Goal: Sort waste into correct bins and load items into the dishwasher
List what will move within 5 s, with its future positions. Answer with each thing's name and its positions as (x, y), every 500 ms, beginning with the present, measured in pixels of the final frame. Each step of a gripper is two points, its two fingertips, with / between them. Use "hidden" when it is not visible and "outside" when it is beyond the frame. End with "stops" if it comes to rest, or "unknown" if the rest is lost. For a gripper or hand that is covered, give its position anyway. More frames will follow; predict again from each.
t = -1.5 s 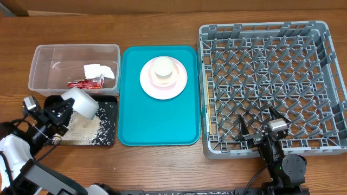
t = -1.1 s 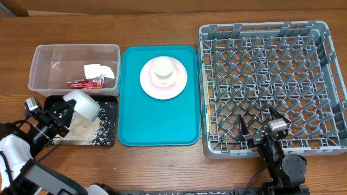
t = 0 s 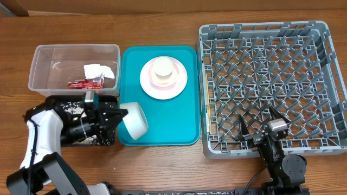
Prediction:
grey bowl: (134, 120) (127, 113) (119, 106) (131, 111) (138, 117) (146, 117) (155, 115) stops
robot's left gripper: (126, 111)/(126, 111) (116, 88)/(116, 88) (126, 98)/(126, 98) (149, 110)/(149, 110) (153, 110)/(153, 110) (151, 112)/(160, 109) (133, 101)/(157, 96) (48, 89)/(78, 69) (41, 92)/(71, 71) stops

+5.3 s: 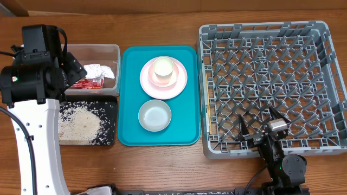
robot's right gripper: (240, 115)/(268, 107) (238, 114)/(265, 105) (251, 114)/(276, 106) (220, 90)/(234, 96) (172, 88)/(186, 87) (157, 55)/(170, 52) (152, 65)/(163, 62) (154, 69)/(162, 67) (156, 70)/(160, 68) (158, 72)/(162, 71) (158, 73)/(162, 71)

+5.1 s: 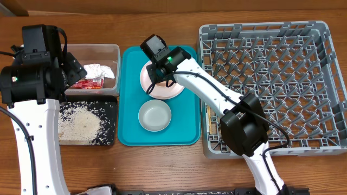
white cup: hidden hidden hidden (201, 18) (200, 42) (204, 53) (209, 56) (202, 57) (210, 51) (222, 43) (227, 40)
robot's right gripper: (159, 74)/(163, 72) (162, 74)/(162, 74) (157, 62)/(157, 62) (204, 15)/(204, 15) (205, 40)/(205, 40) (209, 49)/(209, 49) (217, 52)/(217, 52) (207, 53)/(207, 53) (210, 58)/(210, 58) (224, 70)/(225, 70) (231, 61)/(233, 61)

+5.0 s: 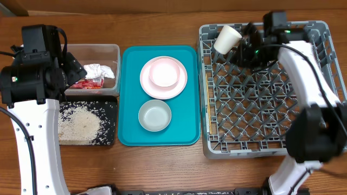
white cup: (227, 40) (227, 40) (227, 40) (230, 34) (223, 38) (200, 56) (209, 60) (217, 66) (218, 76) (218, 78) (219, 81)
robot's right gripper: (231, 61)/(233, 61) (226, 34)/(242, 31) (224, 37)/(234, 34) (226, 43)/(226, 43) (220, 32)/(220, 32) (202, 58)/(202, 58) (213, 68)/(214, 68) (221, 77)/(222, 77) (236, 75)/(240, 76) (217, 78)/(223, 78) (199, 76)/(210, 75)

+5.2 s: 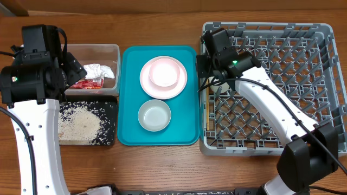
robot's right gripper: (198, 64)/(209, 64) (197, 68)/(207, 67) (200, 73)/(205, 72) (200, 74)/(205, 74) (199, 71)/(205, 71) (159, 78)/(181, 75) (143, 110)/(151, 107) (133, 125)/(142, 121) (136, 127)/(144, 124) (141, 130)/(148, 127) (147, 133)/(153, 130)

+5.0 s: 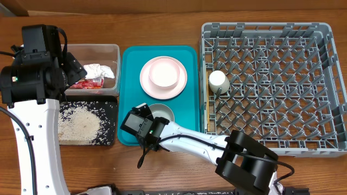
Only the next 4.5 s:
grey bowl: (158, 119) (161, 120) (161, 120) (161, 120) (163, 113) (168, 95) (174, 78) (206, 77) (225, 95) (222, 108)
robot's right gripper: (147, 133)/(153, 130) (150, 133)/(155, 131) (148, 132)/(153, 130) (149, 133)/(154, 130) (151, 133)/(155, 130) (152, 132)/(153, 131) (147, 106)/(147, 106) (215, 79)/(215, 79) (233, 93)/(233, 93) (229, 106)/(229, 106)

